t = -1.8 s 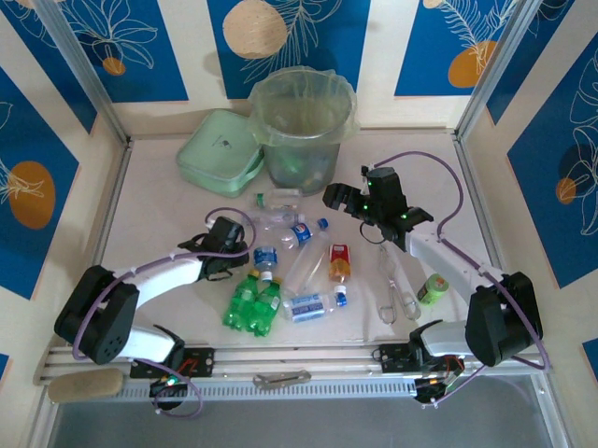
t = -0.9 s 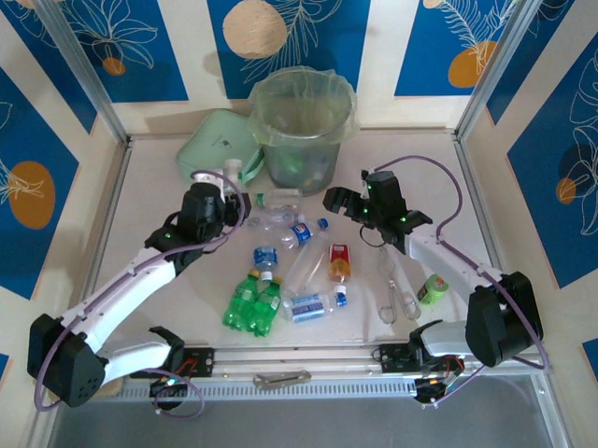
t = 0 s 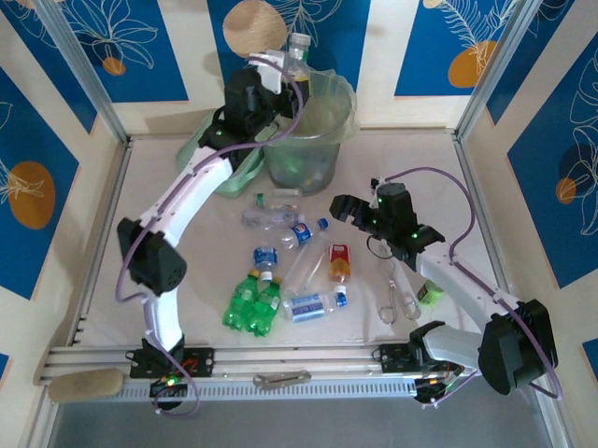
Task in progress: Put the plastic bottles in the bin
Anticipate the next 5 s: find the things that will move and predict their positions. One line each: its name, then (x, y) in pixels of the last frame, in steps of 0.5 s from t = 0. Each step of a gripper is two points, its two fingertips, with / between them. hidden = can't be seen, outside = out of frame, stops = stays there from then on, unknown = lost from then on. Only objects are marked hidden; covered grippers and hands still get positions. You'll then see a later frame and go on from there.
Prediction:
clear bottle with white cap: (295, 76) (308, 92) (307, 128) (305, 139) stops
green bottle with yellow cap: (242, 301) (242, 301) (242, 301) (242, 301) (242, 301) (242, 301) (242, 301) (240, 301) (238, 300) (239, 297) (235, 271)
robot's left gripper: (287, 77)/(304, 81) (300, 93)/(316, 98) (290, 94)/(322, 103) (279, 95)/(312, 106) (240, 172)/(273, 184) (217, 254)/(246, 258) (225, 295)/(253, 299) (223, 301)/(249, 306) (227, 300)/(247, 305) (229, 299)/(246, 302) (223, 281)/(241, 282)

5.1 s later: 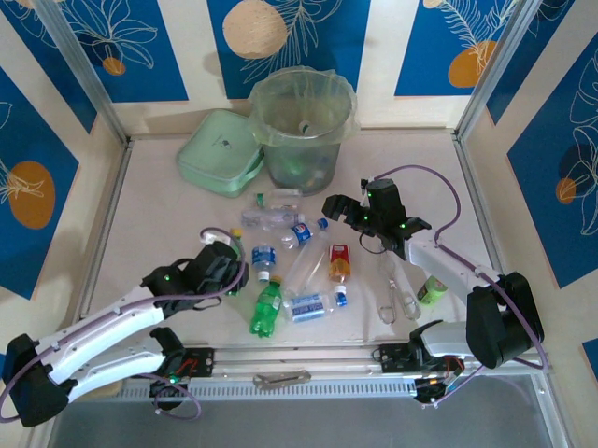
green bottle with yellow cap: (234, 264) (271, 167) (305, 108) (308, 102) (300, 132) (295, 133) stops
red-labelled juice bottle: (339, 267) (339, 267) (339, 267) (339, 267) (339, 267) (339, 267) (339, 267) (339, 267) (341, 263) (344, 253) (351, 196)
robot's left gripper: (224, 267)/(242, 268) (260, 172)/(278, 173) (303, 79)/(320, 81) (302, 109)/(317, 110) (293, 110)/(321, 111) (256, 138)/(287, 141) (224, 216)/(253, 212) (228, 226)/(254, 217) (230, 225)/(256, 215) (232, 224)/(258, 215) (211, 223)/(236, 211)
robot's right gripper: (328, 206)/(354, 216) (329, 204)/(355, 214) (338, 205)/(364, 215) (344, 205)/(370, 217) (344, 207)/(370, 218) (339, 224)/(366, 233) (327, 251)/(357, 257) (326, 257)/(354, 260) (331, 261)/(352, 262) (335, 258)/(351, 259) (352, 192)/(368, 195)

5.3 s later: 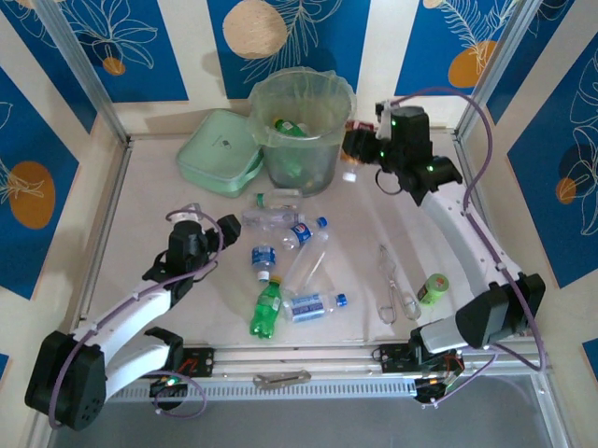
red-labelled juice bottle: (355, 148) (324, 98) (315, 93) (315, 115) (319, 129) stops
tall clear bottle: (306, 265) (306, 265) (306, 265) (306, 265) (306, 265) (306, 265) (306, 265) (306, 265) (307, 266) (310, 263) (315, 234)
robot's left gripper: (206, 231)/(232, 219) (201, 238)/(227, 226) (200, 244)/(226, 232) (200, 245)/(226, 233) (201, 246)/(227, 234) (207, 243)/(232, 231) (212, 243)/(237, 230) stops
robot's right gripper: (348, 140)/(365, 142) (317, 86)/(333, 88) (307, 86)/(325, 86) (302, 92)/(328, 91) (298, 102)/(326, 99) (305, 174)/(333, 170) (310, 234)/(340, 240) (297, 253)/(326, 265) (301, 257)/(323, 267) (303, 257)/(321, 266) (306, 224)/(321, 233)

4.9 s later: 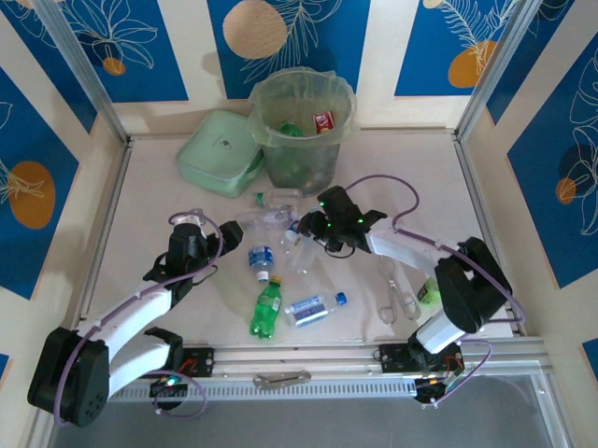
tall clear bottle: (312, 241) (337, 189) (334, 119) (325, 84) (306, 100) (301, 111) (306, 119) stops
robot's right gripper: (304, 230)/(319, 239) (334, 181)/(347, 188) (341, 90)/(355, 95) (317, 71)/(331, 75) (294, 89)/(310, 93) (292, 77)/(317, 81) (292, 100)/(320, 98) (312, 207)/(340, 209) (325, 286)/(357, 298) (315, 298)/(345, 313) (293, 279)/(322, 292)

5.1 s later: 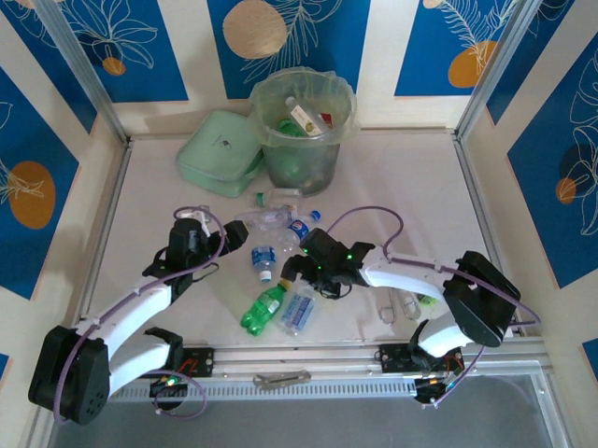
water bottle with blue cap: (301, 307) (298, 307) (298, 307) (304, 306) (308, 303) (322, 226) (338, 130) (323, 92) (302, 100) (294, 115) (293, 116)
robot's right gripper: (289, 276)/(319, 288) (295, 304)/(328, 306) (289, 305)/(321, 304) (295, 303)/(319, 303) (299, 301)/(317, 301) (326, 226)/(343, 229) (336, 127)/(354, 127) (316, 75)/(333, 76) (288, 98)/(306, 98) (284, 91)/(311, 91) (293, 103)/(321, 101)

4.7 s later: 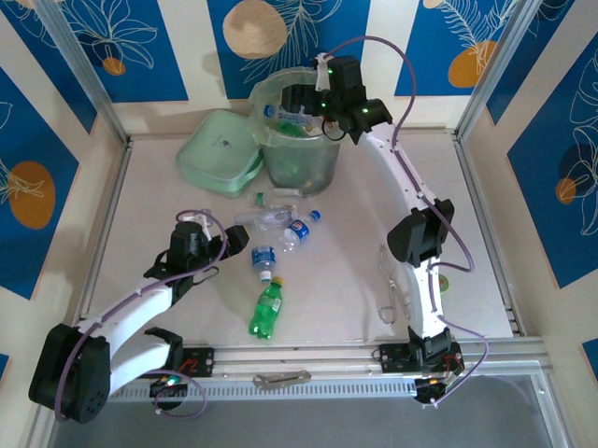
green bottle with yellow cap: (266, 308) (266, 308) (266, 308) (266, 308) (267, 309) (268, 308) (268, 306) (276, 260) (301, 174) (298, 99) (285, 94)
robot's left gripper: (219, 242)/(244, 232) (221, 243)/(245, 233) (240, 257)/(268, 253) (251, 286)/(281, 297) (264, 298)/(289, 316) (265, 300)/(283, 313) (265, 299)/(281, 310) (270, 253)/(287, 260) (299, 166)/(316, 171) (289, 88)/(308, 92) (271, 88)/(289, 90)
robot's right gripper: (286, 96)/(314, 96) (300, 121)/(331, 119) (324, 182)/(355, 184) (348, 178)/(376, 188) (348, 179)/(375, 190) (349, 182)/(375, 193) (349, 181)/(376, 194) (350, 183)/(376, 196) (349, 186)/(375, 200) (352, 188)/(377, 201) (357, 189)/(382, 203)

